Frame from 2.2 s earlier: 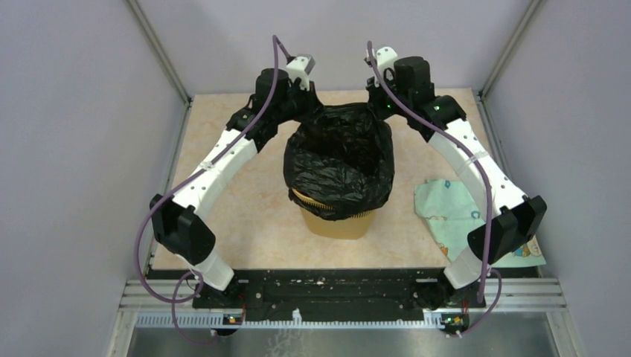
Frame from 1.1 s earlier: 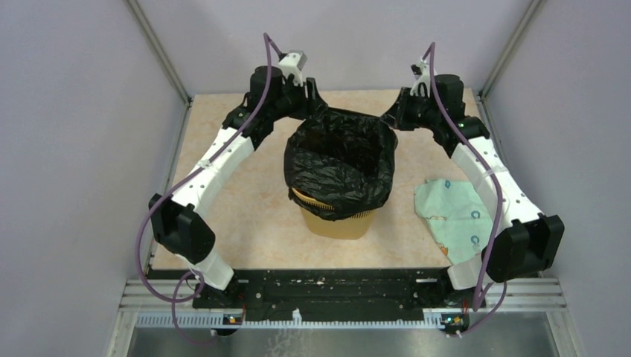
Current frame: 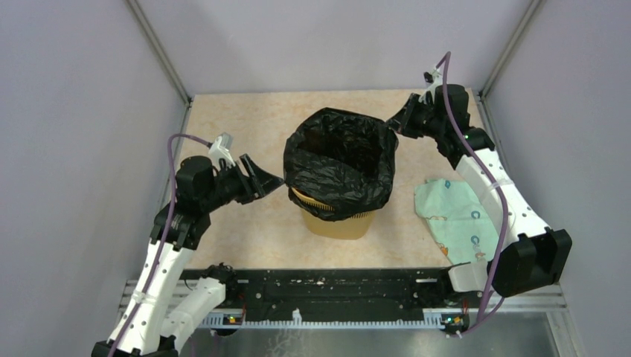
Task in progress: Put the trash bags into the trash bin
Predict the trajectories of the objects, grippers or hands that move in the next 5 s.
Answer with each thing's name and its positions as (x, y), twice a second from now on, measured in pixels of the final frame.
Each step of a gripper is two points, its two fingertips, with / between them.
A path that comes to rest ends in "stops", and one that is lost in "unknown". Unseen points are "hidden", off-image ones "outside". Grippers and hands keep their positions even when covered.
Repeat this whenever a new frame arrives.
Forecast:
black trash bag: (340, 164) (340, 164) (340, 161) (340, 155) (335, 151) stops
yellow trash bin: (339, 176) (339, 176) (339, 173) (339, 167) (336, 163) (333, 162) stops
robot's left gripper: (271, 184)/(283, 179) (280, 203)/(290, 199) (297, 203)/(303, 200) (299, 191)/(299, 191) (286, 178)/(286, 178) (289, 181)/(289, 181) (288, 174)/(288, 174) (288, 172)/(288, 172) (288, 169)/(288, 169) (289, 169)/(289, 169) (289, 176)/(289, 176)
robot's right gripper: (388, 122)/(389, 122) (388, 122)/(389, 122) (388, 122)/(389, 122) (392, 133)/(392, 133) (392, 146)/(392, 146) (386, 173)/(386, 173) (400, 154)/(407, 161) (391, 154)/(392, 162) (385, 159)/(386, 165) (384, 165)/(384, 165) (376, 182)/(376, 182)

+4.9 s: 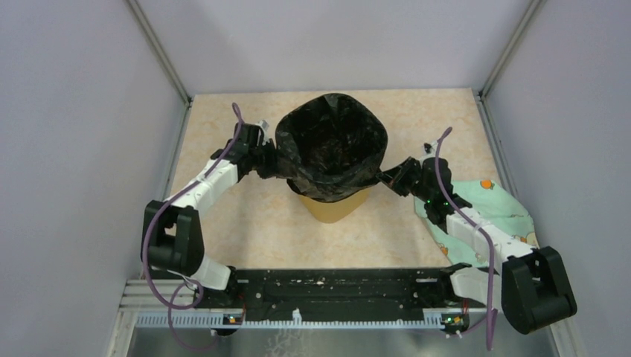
black trash bag: (330, 148) (331, 152) (331, 154) (333, 156) (336, 158) (336, 158) (336, 158) (339, 160) (347, 167) (360, 178) (360, 178)
yellow trash bin: (331, 158) (331, 158) (331, 158) (333, 158) (335, 158) (335, 158) (335, 158) (339, 160) (347, 166) (359, 178) (359, 177)
robot's left gripper: (289, 172)/(289, 172) (288, 187)/(288, 187) (284, 193)/(284, 193) (282, 194)/(282, 194) (273, 194)/(286, 189) (257, 180)/(273, 174) (248, 130)/(266, 122) (281, 128)/(297, 122) (308, 138)/(324, 135) (318, 148)/(335, 145) (293, 134)/(311, 130)
robot's right gripper: (377, 175)/(377, 175) (381, 186)/(381, 186) (386, 194)/(386, 194) (394, 193)/(394, 193) (395, 182)/(407, 188) (400, 126)/(427, 133) (375, 91)/(407, 93) (348, 91)/(380, 89) (330, 115)/(361, 108) (334, 164)/(362, 152) (346, 177)/(374, 164)

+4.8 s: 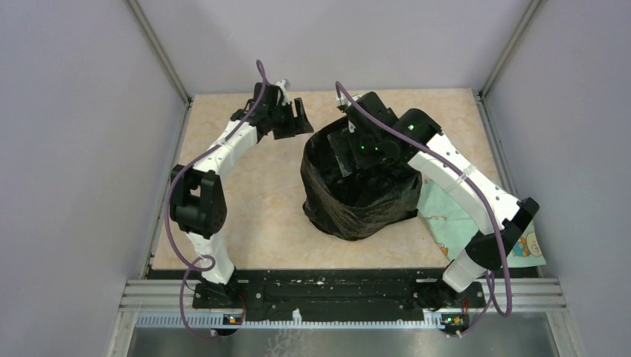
black trash bag: (360, 178) (361, 176) (361, 174) (361, 172) (362, 171) (362, 170) (362, 169) (362, 167) (359, 163) (357, 159) (355, 156)
yellow trash bin: (359, 178) (360, 176) (360, 176) (360, 176) (361, 176) (362, 175) (362, 175) (362, 173) (359, 170) (356, 167) (354, 165)
robot's left gripper: (296, 135)/(313, 130) (287, 157)/(304, 154) (288, 174)/(304, 171) (290, 177)/(304, 174) (291, 177)/(304, 175) (292, 179)/(305, 177) (291, 184)/(305, 182) (290, 184)/(304, 182) (288, 182)/(303, 181) (286, 181)/(301, 181) (283, 174)/(299, 174)
robot's right gripper: (343, 169)/(371, 157) (347, 186)/(373, 173) (346, 189)/(372, 177) (347, 192)/(372, 181) (349, 197)/(373, 187) (351, 200)/(374, 191) (352, 201)/(375, 192) (353, 208)/(376, 199) (349, 209)/(372, 200) (351, 209)/(373, 200) (350, 201)/(373, 192)

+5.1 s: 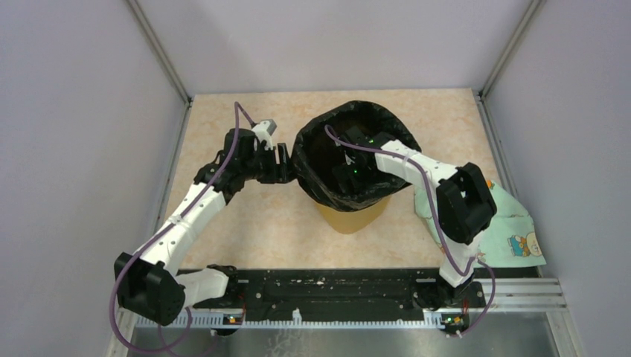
robot's left gripper: (283, 174)/(299, 174) (278, 170)/(295, 170) (267, 137)/(286, 138) (291, 135)/(309, 139) (294, 137)/(309, 140) (300, 138)/(307, 140) stops

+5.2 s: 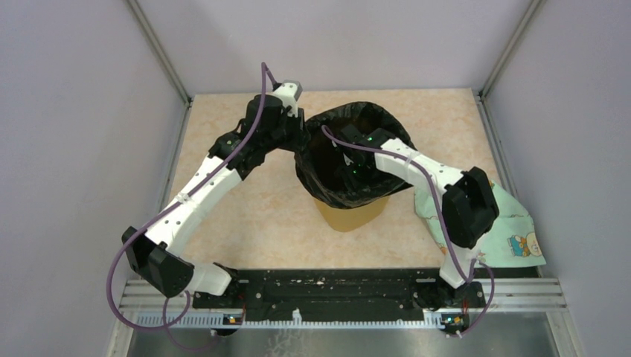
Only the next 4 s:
robot's left gripper: (304, 135)/(310, 136) (304, 135)/(310, 136) (305, 135)/(311, 136) (302, 137)/(313, 139) (295, 130)/(318, 134) (280, 123)/(308, 129) (269, 136)/(298, 142) (268, 142)/(297, 149) (265, 142)/(294, 149)
robot's right gripper: (357, 200)/(370, 194) (355, 193)/(368, 187) (354, 183)/(369, 177) (351, 165)/(366, 159) (355, 143)/(372, 138) (368, 133)/(401, 125) (381, 136)/(414, 128) (387, 134)/(420, 128) (386, 135)/(419, 129)

